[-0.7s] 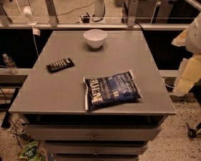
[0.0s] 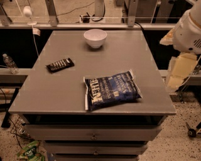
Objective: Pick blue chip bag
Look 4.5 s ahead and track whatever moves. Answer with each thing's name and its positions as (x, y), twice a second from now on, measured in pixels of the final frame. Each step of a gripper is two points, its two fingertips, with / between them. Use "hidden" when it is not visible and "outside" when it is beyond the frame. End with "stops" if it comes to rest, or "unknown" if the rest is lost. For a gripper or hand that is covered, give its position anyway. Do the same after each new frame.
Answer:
blue chip bag: (112, 90) (112, 90) (112, 90) (112, 90) (112, 90) (112, 90) (112, 92) (117, 84) (122, 75) (126, 68)
robot gripper: (160, 42)/(169, 91) (145, 47)/(157, 92) (130, 52)/(145, 94) (119, 57)/(135, 96) (116, 62)/(132, 99) (114, 68)/(128, 101) (118, 77)/(125, 96) (125, 73)/(129, 84) (132, 66)/(134, 74) (136, 59)/(138, 67)

